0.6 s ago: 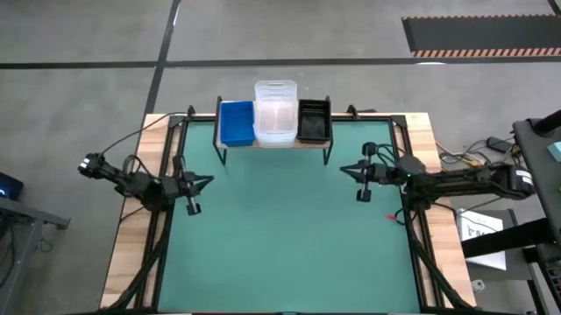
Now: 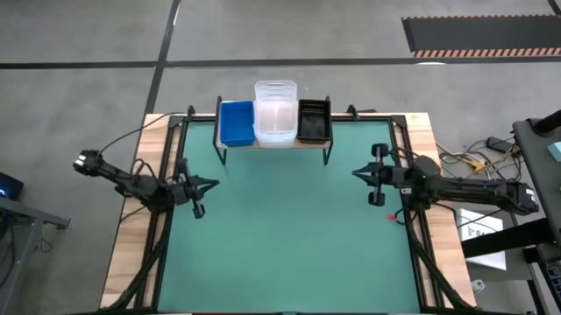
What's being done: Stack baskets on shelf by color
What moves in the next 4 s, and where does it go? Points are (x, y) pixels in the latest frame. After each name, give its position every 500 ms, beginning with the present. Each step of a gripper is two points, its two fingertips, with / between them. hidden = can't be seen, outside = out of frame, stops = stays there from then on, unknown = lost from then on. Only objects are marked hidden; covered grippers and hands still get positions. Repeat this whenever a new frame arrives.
robot's right gripper: (352, 172)/(352, 172) (384, 176)/(384, 176) (384, 180)/(384, 180) (377, 180)/(377, 180) stops

